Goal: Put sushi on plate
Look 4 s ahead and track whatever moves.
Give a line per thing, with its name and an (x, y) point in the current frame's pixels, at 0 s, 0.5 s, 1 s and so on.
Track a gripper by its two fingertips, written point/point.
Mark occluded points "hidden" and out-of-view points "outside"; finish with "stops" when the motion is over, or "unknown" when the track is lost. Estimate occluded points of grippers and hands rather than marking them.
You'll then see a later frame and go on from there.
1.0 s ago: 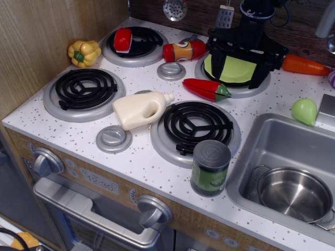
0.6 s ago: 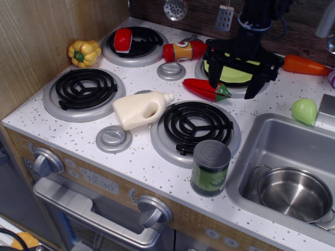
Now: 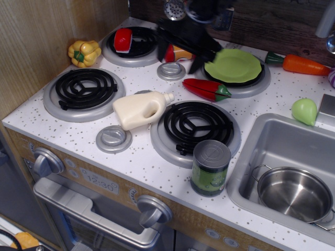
red and white sushi: (123, 41) (123, 41) (123, 41) (123, 41) (122, 41) (123, 42) (126, 43) (181, 37) (230, 55)
black gripper: (160, 60)/(192, 72) (117, 38)/(146, 50) (104, 28)/(131, 39) (105, 29)/(129, 40) (107, 38)/(130, 49) (112, 45)/(133, 54) (115, 44)/(137, 52) (171, 37)/(194, 45) (219, 54)/(243, 62)

